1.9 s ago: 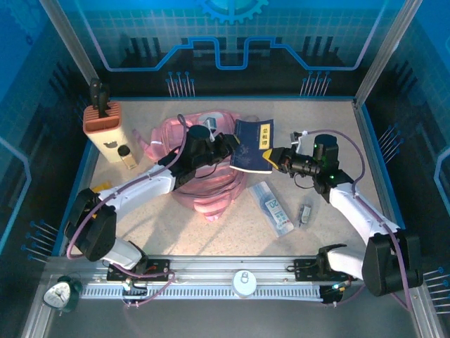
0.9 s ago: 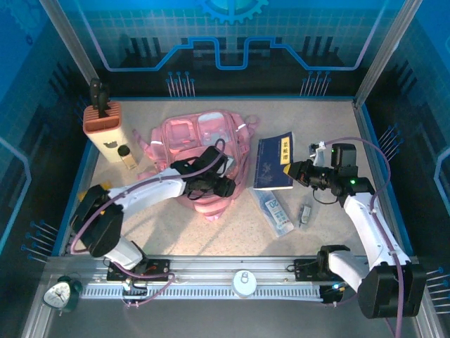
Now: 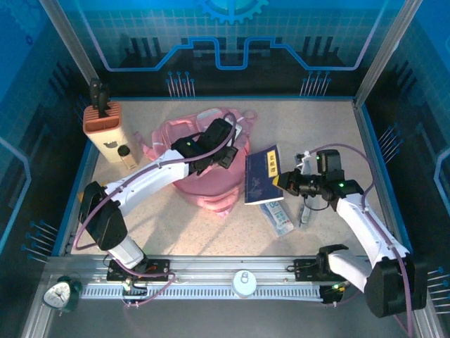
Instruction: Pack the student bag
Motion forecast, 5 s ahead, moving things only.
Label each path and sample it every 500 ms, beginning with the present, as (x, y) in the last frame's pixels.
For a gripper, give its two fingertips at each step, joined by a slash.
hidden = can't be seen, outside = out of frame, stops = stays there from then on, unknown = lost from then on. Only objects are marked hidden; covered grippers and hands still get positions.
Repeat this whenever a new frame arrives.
pink backpack: (204, 157) (205, 158) (206, 158) (207, 157) (209, 156) (209, 156) (209, 155) (206, 140) (217, 138) (226, 139) (229, 142)
dark blue book with yellow label: (263, 176) (225, 164) hidden hidden hidden hidden hidden hidden hidden hidden hidden
robot's left gripper: (227, 149)/(227, 149) (222, 127)/(222, 127) (221, 121)/(221, 121) (224, 140)/(224, 140) (194, 162)/(207, 161) (155, 168)/(167, 161) (161, 161)/(167, 156) (167, 151)/(167, 151) (196, 160)/(196, 160) (208, 170)/(208, 170) (210, 175)/(210, 175)
robot's right gripper: (275, 182)/(275, 182) (236, 175)/(237, 176) (221, 149)/(229, 153) (243, 170)/(254, 171) (254, 179)/(267, 180) (234, 205)/(247, 205) (228, 203)/(242, 203) (240, 168)/(248, 170) (262, 137)/(277, 140) (227, 193)/(240, 188) (215, 187)/(225, 182)

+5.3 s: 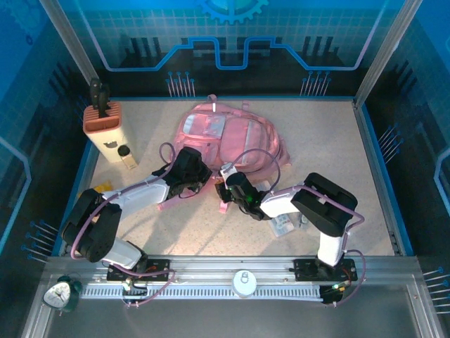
pink backpack: (229, 142) (228, 142) (228, 143) (229, 143) (229, 144) (226, 145) (219, 145) stops
robot's left gripper: (210, 174)/(210, 174) (210, 173)/(210, 173) (207, 173)/(207, 173) (210, 175)/(210, 175) (210, 176)/(210, 176) (207, 175)/(207, 175) (188, 164)/(188, 164) (190, 180)/(197, 169) (211, 182)/(214, 177) (207, 175)/(207, 175) (206, 176)/(206, 176)
robot's right gripper: (219, 183)/(223, 181) (226, 184)/(226, 184) (228, 190)/(230, 190) (214, 183)/(223, 179) (221, 184)/(222, 184) (239, 188)/(239, 187) (256, 187)/(257, 187) (239, 195)/(239, 195) (237, 196)/(237, 196) (246, 191)/(246, 191) (235, 190)/(239, 188)

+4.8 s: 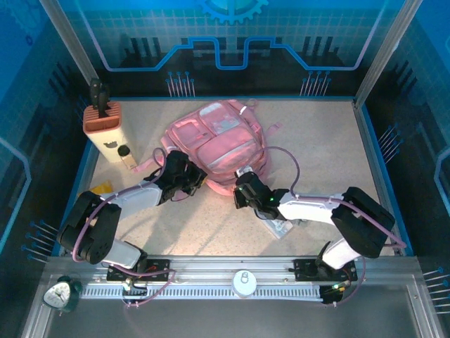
robot's left gripper: (206, 176)/(206, 176) (206, 176)/(206, 176) (193, 165)/(193, 164) (180, 149)/(184, 143) (198, 186)/(206, 176) (206, 182)/(207, 182) (181, 173)/(181, 173) (191, 191)/(199, 181) (217, 194)/(224, 184) (213, 187)/(214, 187) (194, 188)/(194, 188)
robot's right gripper: (239, 190)/(239, 190) (237, 188)/(237, 188) (255, 180)/(255, 180) (228, 192)/(228, 192) (223, 194)/(224, 193) (227, 193)/(227, 193) (246, 187)/(246, 187) (238, 195)/(238, 194) (237, 194)/(237, 194) (240, 190)/(240, 190) (242, 187)/(242, 187)

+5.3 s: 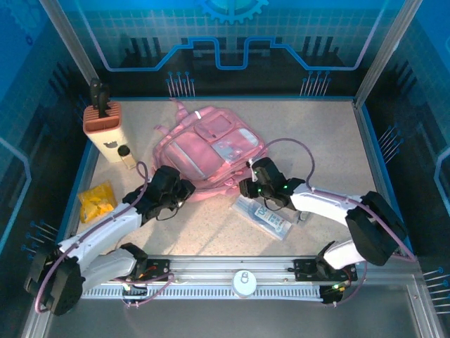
robot's left gripper: (188, 194)/(192, 188) (202, 184)/(212, 178) (206, 181)/(217, 176) (208, 182)/(219, 177) (216, 191)/(221, 189) (211, 193)/(216, 192) (206, 175)/(217, 173) (226, 171)/(237, 170) (221, 162)/(230, 161) (222, 171)/(233, 171) (222, 166)/(230, 165)
robot's right gripper: (242, 185)/(250, 183) (240, 171)/(250, 175) (240, 163)/(249, 168) (238, 163)/(248, 169) (240, 163)/(244, 165) (241, 153)/(242, 153) (242, 152)/(242, 152) stops

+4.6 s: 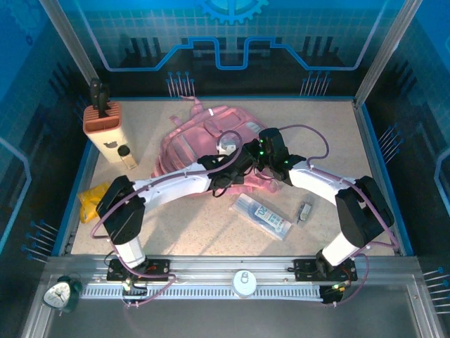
robot's left gripper: (224, 172)/(235, 172) (221, 166)/(227, 165) (217, 166)/(224, 166) (222, 167)/(230, 166) (221, 165)/(230, 162) (221, 162)/(224, 162) (217, 165)/(218, 164) (212, 168)/(218, 167) (212, 167)/(217, 167) (210, 167)/(211, 167) (190, 174)/(190, 174)

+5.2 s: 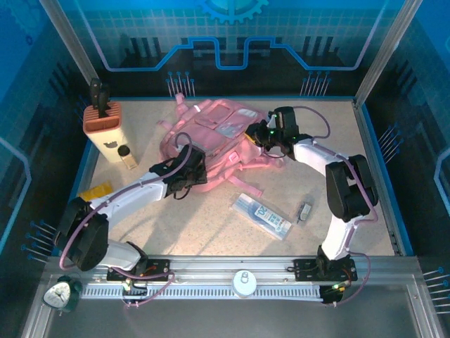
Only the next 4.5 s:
robot's left gripper: (199, 173)/(199, 173) (210, 175)/(210, 175) (206, 175)/(206, 175) (187, 173)/(187, 173) (206, 180)/(206, 180) (204, 184)/(209, 184) (207, 180)/(207, 180) (206, 178)/(206, 178) (201, 177)/(201, 177) (202, 170)/(202, 170)
robot's right gripper: (245, 133)/(247, 135) (232, 157)/(239, 163) (222, 164)/(222, 165) (243, 149)/(243, 149) (233, 159)/(238, 163) (229, 167)/(235, 171) (225, 174)/(234, 181) (221, 169)/(227, 175) (227, 169)/(227, 169) (239, 143)/(240, 144)

